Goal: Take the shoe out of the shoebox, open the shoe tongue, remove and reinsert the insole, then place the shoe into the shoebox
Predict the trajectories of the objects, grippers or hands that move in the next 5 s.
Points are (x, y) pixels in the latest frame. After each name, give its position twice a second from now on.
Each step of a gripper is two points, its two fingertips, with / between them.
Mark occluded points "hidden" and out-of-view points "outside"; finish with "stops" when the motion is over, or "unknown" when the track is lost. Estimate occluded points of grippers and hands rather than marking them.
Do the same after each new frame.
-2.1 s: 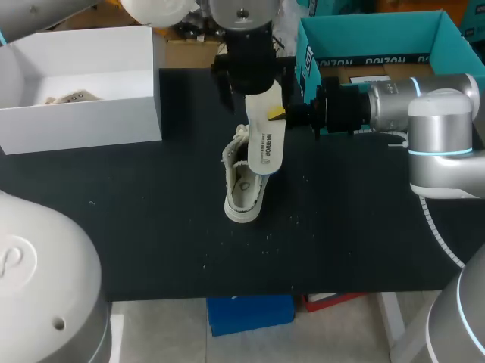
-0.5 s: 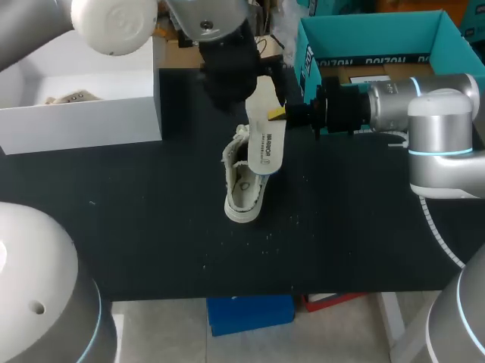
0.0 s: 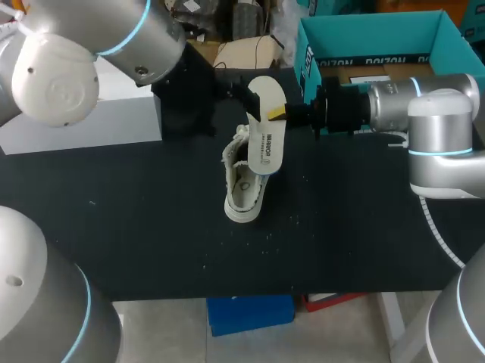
white insole: (266, 124) (266, 124) (266, 124) (266, 124) (266, 124) (266, 124) (265, 125) (261, 131) (256, 138) (251, 148) (246, 162)
robot's left gripper: (261, 118)/(221, 132) (237, 121)/(209, 145) (230, 121)/(212, 148) (239, 123)/(232, 150) (259, 122)/(259, 137) (273, 123)/(273, 129) (267, 127)/(267, 131) (269, 128)/(268, 129) (268, 134)/(267, 136) (250, 164)/(249, 166) (241, 187)/(240, 189)
robot's right gripper: (267, 118)/(267, 119) (267, 118)/(267, 119) (267, 118)/(267, 119) (267, 118)/(267, 119) (267, 118)/(267, 119) (267, 118)/(267, 119) (267, 118)/(267, 119) (267, 117)/(268, 118) (269, 114)/(275, 128) (286, 112)/(308, 127) (296, 124)/(327, 132)

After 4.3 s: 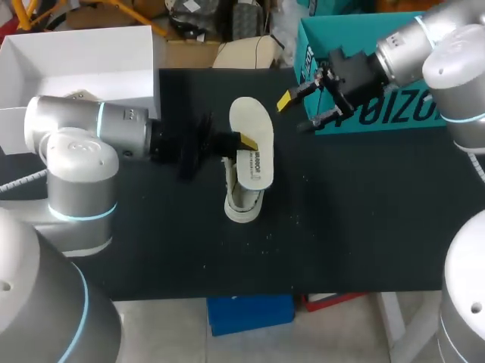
white insole: (253, 143) (248, 156) (243, 170) (238, 183) (228, 207) (194, 222) (178, 228) (175, 226) stops
robot's left gripper: (256, 147)/(256, 149) (244, 182)/(244, 184) (240, 187)/(239, 189) (241, 187)/(240, 189) (234, 206)/(233, 208) (200, 225)/(199, 227) (180, 232)/(179, 234) stops
robot's right gripper: (278, 109)/(296, 129) (294, 120)/(323, 129) (295, 125)/(328, 133) (295, 125)/(327, 133) (283, 134)/(315, 124) (276, 132)/(310, 122) (276, 133)/(308, 118) (261, 143)/(290, 115) (256, 167)/(271, 128) (237, 179)/(249, 143) (232, 179)/(239, 160)

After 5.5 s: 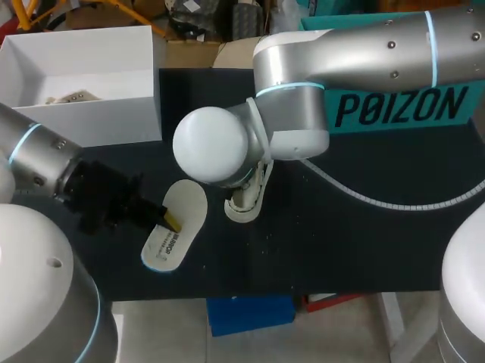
robot's right gripper: (239, 178)/(244, 161) (242, 175)/(248, 159) (245, 174)/(252, 158) (251, 172)/(257, 157) (254, 162)/(254, 162) (252, 151)/(252, 151) (247, 134)/(247, 134) (240, 126)/(240, 126) (238, 130)/(238, 129) (240, 133)/(241, 132) (245, 132)/(248, 123)

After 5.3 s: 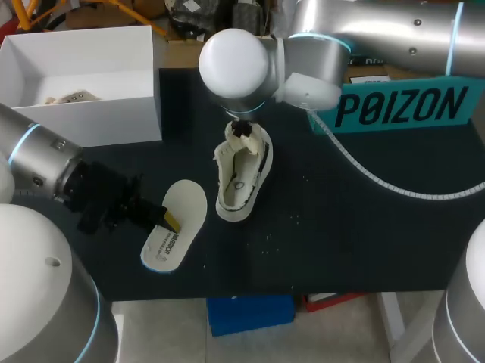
white insole: (175, 225) (175, 225) (175, 225) (178, 224) (182, 223) (203, 208) (222, 194) (232, 184) (237, 179) stops
robot's left gripper: (178, 230)/(177, 231) (178, 230)/(177, 231) (178, 230)/(177, 231) (178, 230)/(177, 232) (183, 229)/(182, 231) (204, 213)/(202, 214) (222, 200)/(221, 201) (240, 184)/(238, 186) (237, 183)/(227, 190) (216, 204)/(215, 205) (219, 200)/(218, 201)
robot's right gripper: (248, 127)/(260, 104) (246, 129)/(276, 105) (263, 134)/(296, 111) (272, 150)/(301, 121) (278, 151)/(307, 122) stops

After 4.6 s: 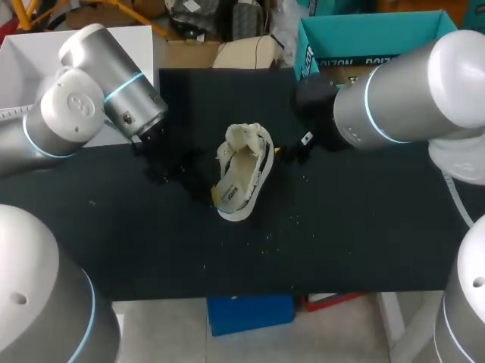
robot's left gripper: (216, 205)/(215, 205) (220, 198)/(219, 198) (230, 189)/(230, 189) (236, 194)/(236, 194) (240, 211)/(240, 211) (240, 183)/(226, 188) (234, 195)/(234, 195) (237, 207)/(237, 207) (245, 198)/(245, 198) (209, 145)/(209, 145) (202, 120)/(202, 120)

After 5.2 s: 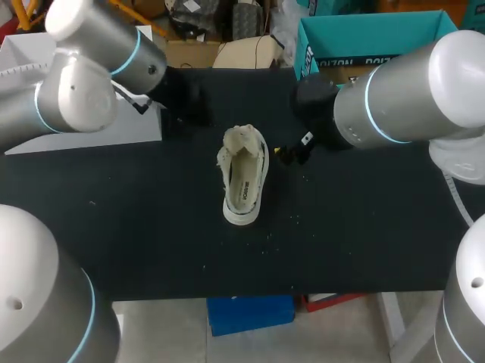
robot's left gripper: (212, 123)/(212, 123) (241, 136)/(241, 136) (237, 164)/(237, 164) (237, 167)/(237, 167) (188, 151)/(177, 163) (158, 154)/(145, 189) (153, 156)/(145, 194) (153, 156)/(146, 196) (153, 157)/(146, 196) (171, 150)/(173, 185) (180, 146)/(169, 183)

